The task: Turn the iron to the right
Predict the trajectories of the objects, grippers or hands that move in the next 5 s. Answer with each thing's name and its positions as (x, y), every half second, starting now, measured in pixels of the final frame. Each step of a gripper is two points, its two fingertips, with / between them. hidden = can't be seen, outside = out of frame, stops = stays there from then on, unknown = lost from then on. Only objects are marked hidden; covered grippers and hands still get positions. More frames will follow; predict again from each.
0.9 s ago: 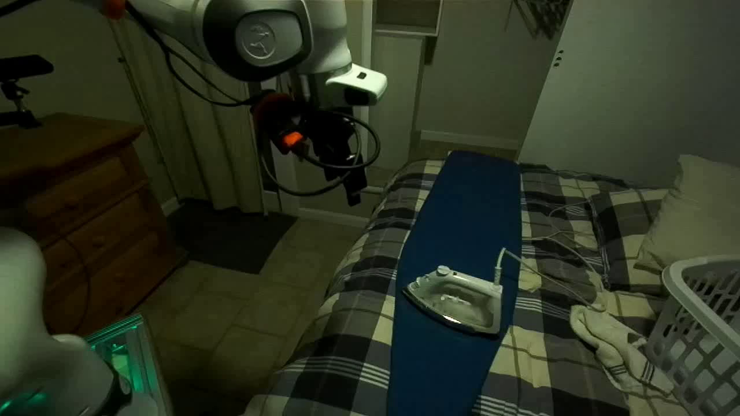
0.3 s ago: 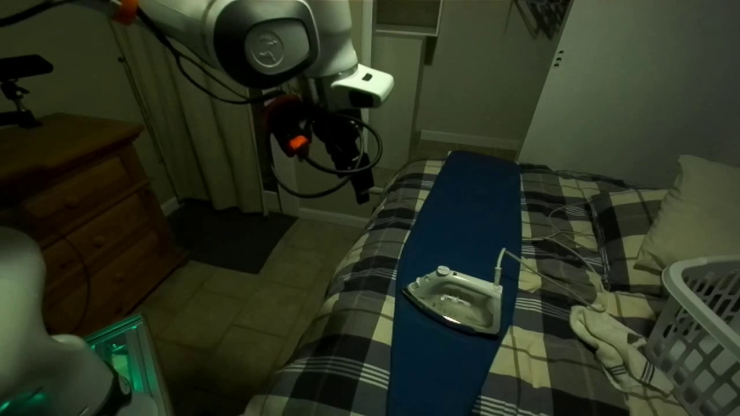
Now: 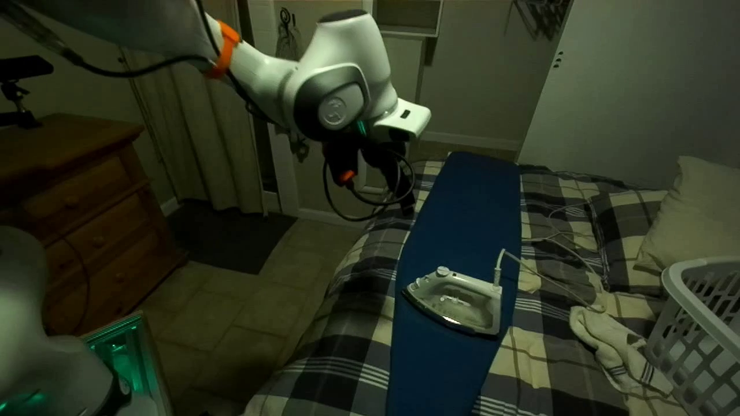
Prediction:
gripper: (409, 211)/(395, 187) (456, 254)/(442, 232) (461, 272)/(449, 252) (460, 291)/(455, 271) (455, 291)/(456, 275) (458, 287)/(458, 278) (464, 286)/(459, 276) (457, 294)/(446, 286) (452, 287)/(439, 282) (452, 285)/(438, 281) (470, 280)/(445, 274)

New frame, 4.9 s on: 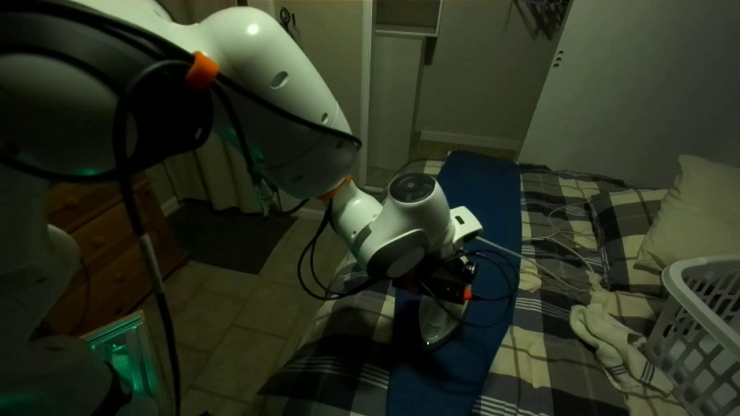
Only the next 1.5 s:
gripper: (461, 284)/(442, 280) (492, 255)/(453, 249) (488, 235)/(446, 228) (469, 237)/(429, 227)

